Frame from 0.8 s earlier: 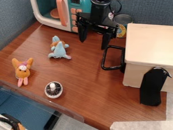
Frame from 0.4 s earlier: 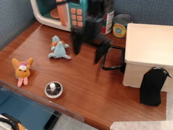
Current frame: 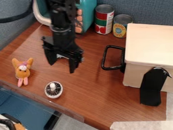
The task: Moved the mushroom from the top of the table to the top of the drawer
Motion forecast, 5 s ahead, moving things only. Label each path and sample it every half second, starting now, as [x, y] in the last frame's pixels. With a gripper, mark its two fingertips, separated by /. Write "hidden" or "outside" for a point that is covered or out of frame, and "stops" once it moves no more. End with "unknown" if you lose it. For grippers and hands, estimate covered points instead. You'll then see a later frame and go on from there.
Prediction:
white toy mushroom: [54, 90] [54, 90] [54, 89] [55, 90] [53, 90] [53, 90] [53, 90] [52, 86] [52, 85] stops
black robot gripper: [51, 65]/[72, 73] [37, 76]/[56, 84] [35, 77]/[52, 85] [37, 76]/[52, 86] [35, 72]/[53, 82] [36, 79]/[54, 88] [38, 88]/[51, 96] [43, 90]/[48, 93] [51, 75]/[55, 77] [42, 78]/[51, 81] [38, 84]/[54, 89]

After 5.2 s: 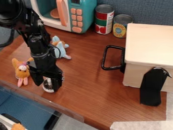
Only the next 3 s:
white toy mushroom: [51, 85] [49, 84] [49, 84] [82, 44] [122, 27] [138, 37] [135, 39]
black robot gripper: [38, 86]/[56, 91] [38, 86]/[56, 91] [39, 87]/[57, 91] [72, 46]/[94, 51] [109, 31]/[134, 36] [125, 40]/[148, 46] [122, 43]/[145, 48]

